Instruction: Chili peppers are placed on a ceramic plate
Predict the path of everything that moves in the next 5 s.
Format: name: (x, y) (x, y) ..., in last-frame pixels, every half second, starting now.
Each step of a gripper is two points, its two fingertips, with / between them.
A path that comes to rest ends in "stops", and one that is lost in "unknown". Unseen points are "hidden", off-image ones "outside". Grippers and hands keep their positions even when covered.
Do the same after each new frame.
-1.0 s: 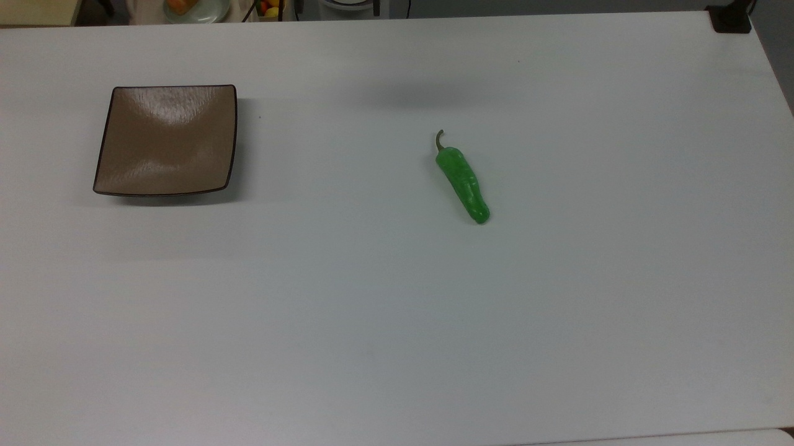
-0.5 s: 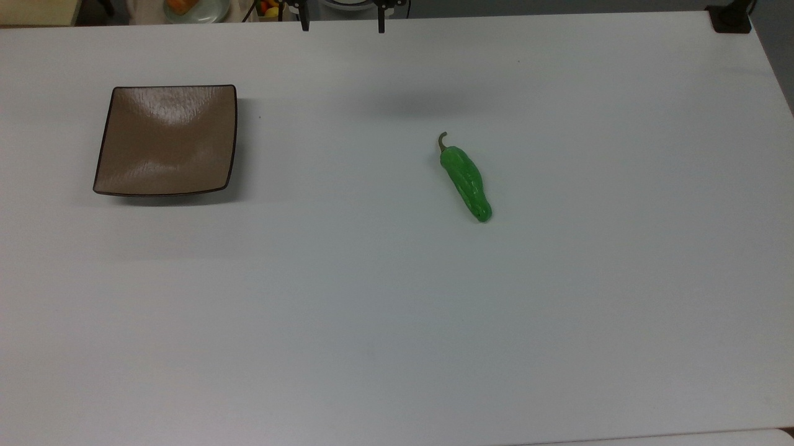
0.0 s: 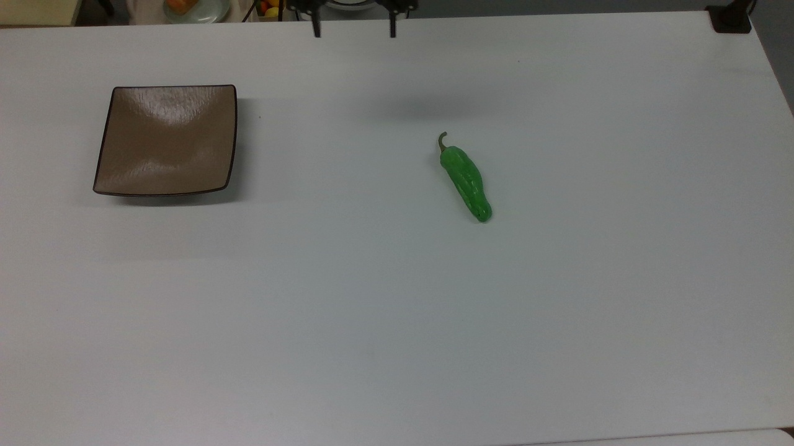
green chili pepper: (465, 181) (465, 181) (465, 181) (465, 181) (465, 181) (465, 181) (465, 182) (464, 183) (462, 162) (413, 112) (315, 97)
gripper: (324, 33)/(392, 33) (399, 79)/(463, 71) (433, 133)/(493, 124) (443, 158)/(497, 148) (440, 169)/(490, 159) (438, 185)/(487, 176) (442, 187)/(478, 179) (451, 187)/(471, 182) (449, 165)/(471, 162) (394, 110)/(420, 107) (303, 94)/(331, 91)

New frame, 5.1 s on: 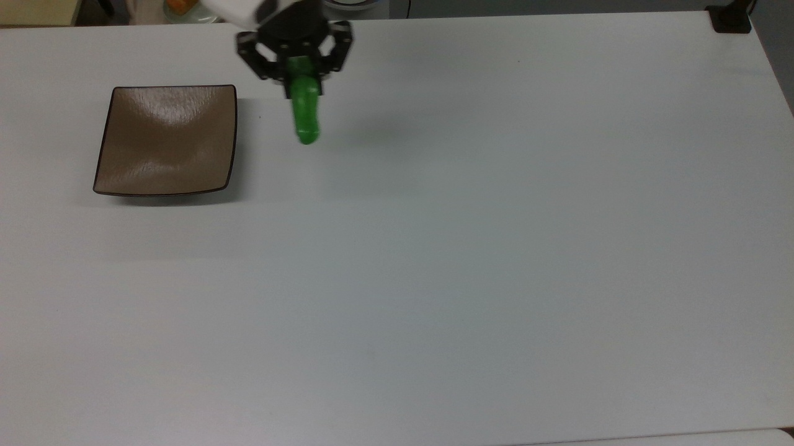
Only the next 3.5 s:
green chili pepper: (303, 95) (215, 99) (177, 133) (174, 146) (178, 152) (179, 152) (168, 149) (162, 148)
gripper: (289, 93)/(316, 90) (201, 94)/(228, 92) (167, 129)/(192, 129) (167, 141)/(191, 142) (172, 147)/(194, 148) (172, 151)/(196, 152) (150, 143)/(202, 145) (177, 41)/(243, 46)

